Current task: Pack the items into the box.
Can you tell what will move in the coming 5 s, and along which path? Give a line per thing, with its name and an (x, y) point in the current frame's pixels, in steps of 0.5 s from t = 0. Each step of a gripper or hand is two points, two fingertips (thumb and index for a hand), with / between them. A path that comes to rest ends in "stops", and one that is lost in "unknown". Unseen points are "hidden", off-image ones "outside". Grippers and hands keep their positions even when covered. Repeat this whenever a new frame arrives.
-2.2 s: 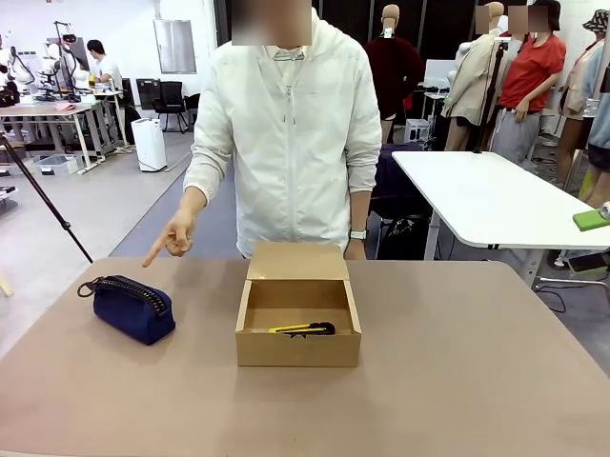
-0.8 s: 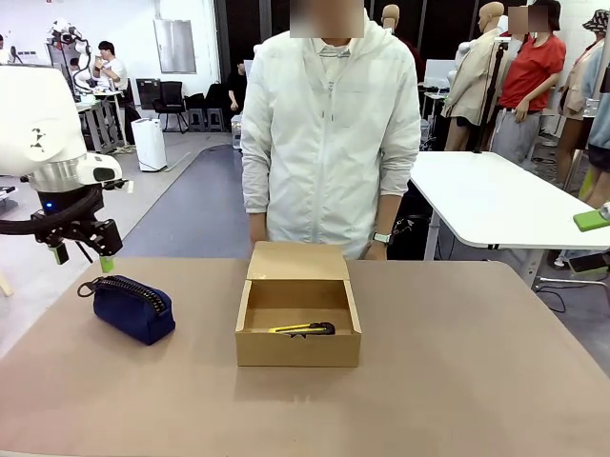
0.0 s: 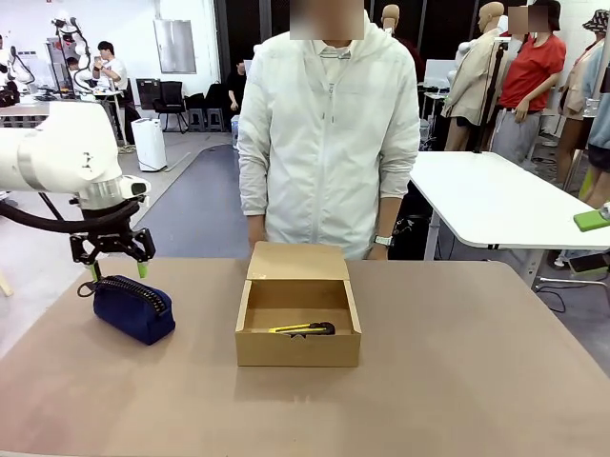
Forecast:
robot's left gripper: (141, 277)/(98, 278) (145, 276)/(103, 278) (154, 276)/(125, 269) (145, 274)/(126, 263) (145, 274)/(126, 263) (143, 275)/(129, 263) (118, 284)/(138, 261) (111, 291)/(143, 264) (110, 302)/(142, 275) (112, 319)/(145, 297) (118, 319)/(150, 298)

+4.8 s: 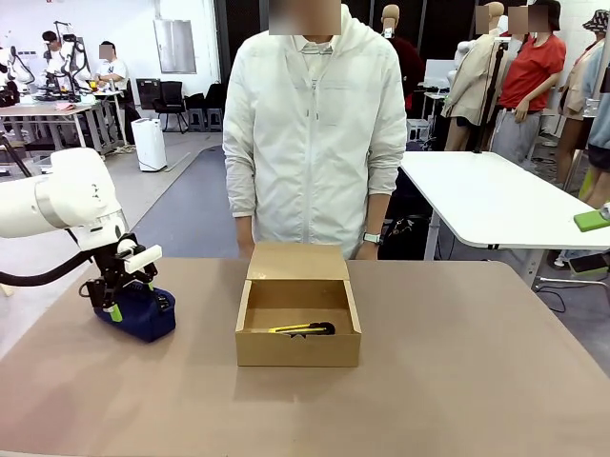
navy blue zipper pouch: (133, 309) (132, 311) (125, 316) (122, 319) (114, 292) (104, 258) (100, 237) (135, 238) (223, 246) (283, 260) (292, 270)
robot's left gripper: (117, 321)/(150, 300) (116, 319)/(147, 300) (125, 314)/(139, 306) (131, 311)/(133, 310) (132, 308)/(134, 306) (123, 246)/(124, 245) (114, 219)/(115, 218) (128, 219)/(129, 217) (250, 228)/(251, 226) (303, 247)/(303, 245) (306, 249)/(306, 247)

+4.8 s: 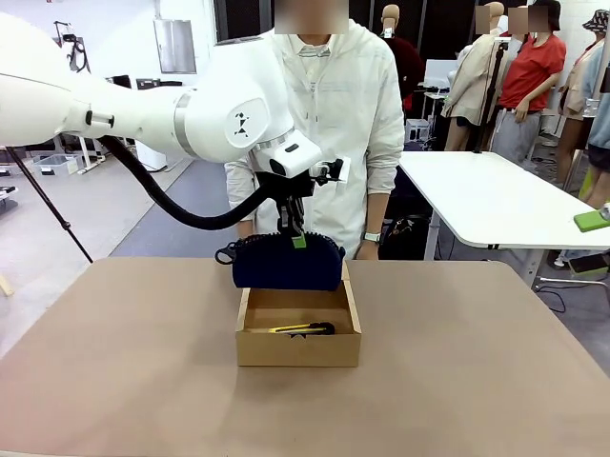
navy blue zipper pouch: (287, 262) (300, 282) (302, 304) (304, 321) stops
hand on the left: (254, 259)/(249, 269) (253, 259)/(248, 269) (253, 259)/(248, 269) (253, 259)/(248, 269) (253, 259)/(248, 269) (253, 259)/(248, 269) (253, 259)/(248, 269) (254, 234)/(252, 244) (255, 203)/(257, 211) (257, 171)/(262, 179) (258, 140)/(267, 147)
hand on the right: (356, 260)/(360, 272) (356, 260)/(360, 272) (354, 260)/(359, 272) (353, 260)/(357, 272) (352, 260)/(357, 272) (351, 260)/(356, 272) (351, 260)/(356, 272) (352, 235)/(355, 246) (353, 203)/(353, 214) (355, 171)/(351, 182) (356, 140)/(349, 150)
robot's left gripper: (302, 245)/(303, 243) (315, 264)/(315, 262) (313, 297)/(314, 295) (321, 314)/(321, 312) (318, 314)/(320, 301) (313, 292)/(315, 267) (281, 240)/(279, 220) (148, 171)/(149, 190) (43, 210)/(46, 244) stops

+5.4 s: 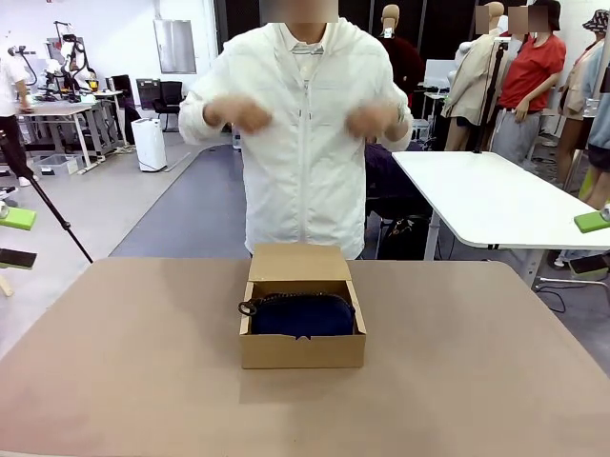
hand on the left: (259, 115)/(272, 121) (277, 192)/(275, 203) (290, 253)/(277, 268) (289, 250)/(276, 268) (293, 251)/(279, 269) (296, 252)/(282, 270) (299, 253)/(284, 271) (298, 248)/(285, 265) (290, 226)/(281, 236) (274, 227)/(268, 235) (251, 256)/(246, 267)
hand on the right: (357, 114)/(347, 124) (326, 187)/(330, 202) (302, 246)/(318, 265) (307, 249)/(325, 268) (309, 248)/(325, 267) (310, 247)/(324, 267) (310, 247)/(323, 268) (312, 244)/(323, 263) (317, 218)/(323, 231) (331, 222)/(335, 232) (351, 259)/(357, 270)
robot's left gripper: (32, 223)/(33, 259) (52, 205)/(53, 241) (50, 207)/(50, 242) (49, 207)/(50, 242) (49, 207)/(50, 242) (49, 207)/(50, 242) (49, 207)/(50, 242) (53, 207)/(54, 241) (195, 249)/(180, 272) (209, 275)/(191, 301) (219, 268)/(202, 295)
robot's right gripper: (572, 268)/(576, 226) (572, 268)/(576, 225) (572, 268)/(576, 226) (572, 268)/(576, 226) (572, 268)/(576, 226) (572, 268)/(576, 226) (572, 268)/(576, 226) (568, 268)/(572, 226) (434, 295)/(409, 275) (405, 303)/(380, 287) (401, 287)/(377, 267)

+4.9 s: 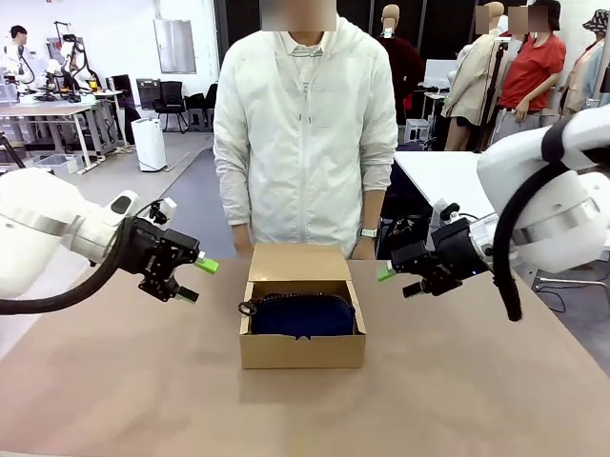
cardboard box with hinged lid: (302, 308) (302, 308) (302, 308) (302, 308) (302, 308) (302, 305) (302, 295) (302, 285) (302, 284) (302, 289) (302, 306)
robot's left gripper: (216, 272)/(198, 298) (239, 264)/(229, 293) (242, 252)/(238, 276) (255, 255)/(250, 277) (261, 253)/(258, 271) (261, 254)/(260, 270) (262, 235)/(261, 250) (260, 236)/(260, 250) (261, 235)/(260, 248) (267, 236)/(264, 236) (265, 257)/(264, 249)
robot's right gripper: (404, 296)/(379, 278) (378, 274)/(360, 249) (347, 286)/(338, 257) (339, 284)/(333, 254) (338, 283)/(333, 259) (337, 278)/(333, 258) (337, 257)/(334, 241) (342, 246)/(339, 233) (342, 247)/(339, 234) (337, 232)/(337, 232) (344, 256)/(345, 267)

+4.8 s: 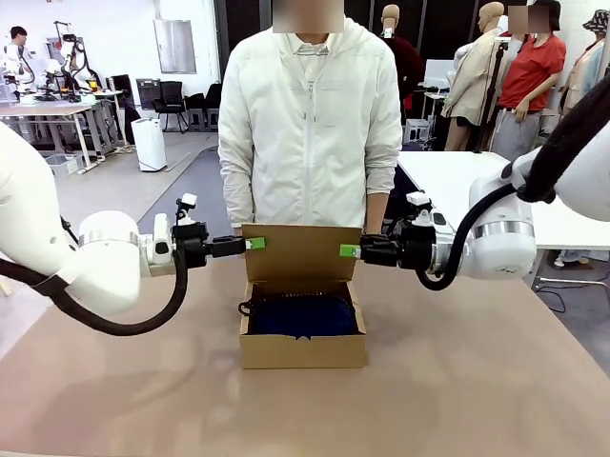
cardboard box with hinged lid: (302, 296) (302, 322) stops
hand on the left: (254, 257)/(249, 268) (258, 258)/(251, 268) (258, 258)/(251, 268) (257, 258)/(250, 268) (257, 258)/(250, 268) (258, 258)/(250, 268) (258, 258)/(251, 268) (260, 258)/(251, 268) (259, 260)/(249, 271) (257, 263)/(245, 276) (255, 266)/(240, 280)
hand on the right: (355, 259)/(359, 271) (355, 260)/(359, 271) (354, 260)/(359, 271) (352, 260)/(358, 271) (352, 260)/(357, 271) (352, 260)/(358, 271) (353, 260)/(358, 271) (354, 260)/(359, 271) (355, 261)/(361, 274) (355, 263)/(363, 280) (355, 264)/(366, 285)
robot's left gripper: (264, 245)/(261, 240) (267, 287)/(268, 275) (246, 293)/(249, 276) (194, 283)/(196, 265) (257, 273)/(257, 255) (278, 307)/(278, 289) (274, 314)/(277, 294) (253, 295)/(255, 275) (163, 261)/(172, 265) (66, 241)/(76, 274) (70, 240)/(83, 270)
robot's right gripper: (341, 244)/(342, 252) (346, 270)/(348, 284) (364, 269)/(366, 291) (405, 257)/(401, 273) (340, 260)/(336, 273) (335, 295)/(337, 315) (336, 301)/(339, 323) (347, 271)/(353, 284) (415, 254)/(420, 235) (508, 263)/(515, 229) (506, 263)/(512, 229)

